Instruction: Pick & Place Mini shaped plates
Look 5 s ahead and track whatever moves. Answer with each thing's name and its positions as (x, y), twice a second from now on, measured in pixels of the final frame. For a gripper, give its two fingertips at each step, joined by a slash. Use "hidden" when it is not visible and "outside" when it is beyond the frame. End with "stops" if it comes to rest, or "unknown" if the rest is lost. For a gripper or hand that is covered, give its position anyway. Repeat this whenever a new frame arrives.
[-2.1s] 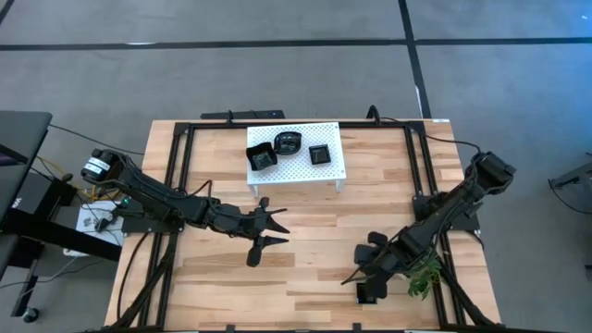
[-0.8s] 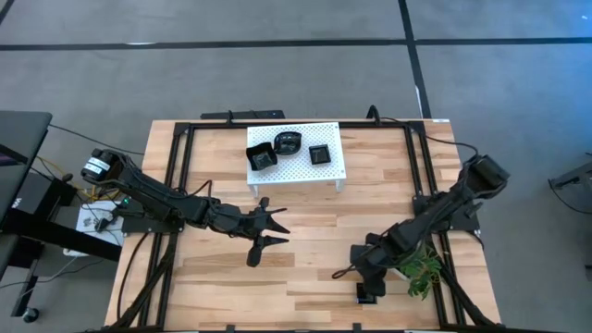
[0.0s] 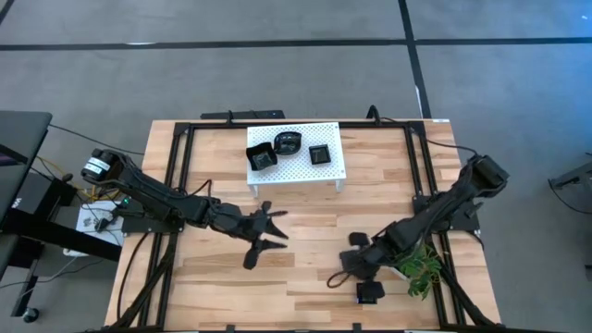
black square bowl: (353, 261) (313, 255) (314, 247) (314, 248) (311, 249) (303, 231) (269, 165) (261, 150) (262, 155) stops
robot's left gripper: (289, 237)/(288, 245) (293, 252)/(290, 259) (308, 246)/(306, 253) (305, 253)/(305, 255) (303, 256)/(303, 256) (299, 254)/(299, 254) (267, 177)/(267, 177) (263, 162)/(263, 162) (260, 164)/(261, 167) (275, 178)/(276, 186) (271, 218)/(270, 226)
robot's right gripper: (354, 275)/(354, 274) (320, 273)/(320, 272) (319, 262)/(319, 262) (320, 262)/(320, 261) (317, 261)/(314, 257) (336, 245)/(332, 237) (348, 241)/(345, 234) (344, 232)/(343, 225) (346, 237)/(344, 230) (342, 235)/(340, 228) (336, 256)/(334, 250)

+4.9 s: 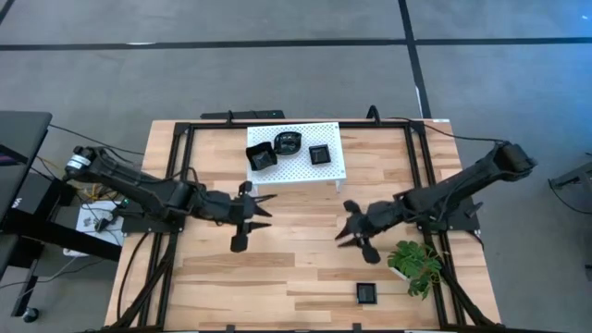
small black square plate: (366, 293) (366, 293) (366, 293) (365, 294) (357, 269) (339, 209) (321, 153) stops
robot's left gripper: (272, 215)/(272, 223) (270, 219)/(270, 227) (271, 219)/(271, 227) (271, 219)/(271, 227) (271, 219)/(271, 227) (271, 219)/(271, 227) (272, 218)/(272, 226) (272, 218)/(272, 226) (273, 218)/(272, 226) (273, 218)/(272, 226) (245, 187)/(246, 194)
robot's right gripper: (338, 246)/(335, 240) (337, 276)/(333, 267) (369, 290)/(368, 281) (366, 289)/(365, 287) (358, 277)/(358, 276) (335, 197)/(334, 197) (326, 145)/(326, 145) (320, 149)/(320, 149) (320, 147)/(319, 144) (328, 153)/(327, 149) (356, 187)/(354, 183)

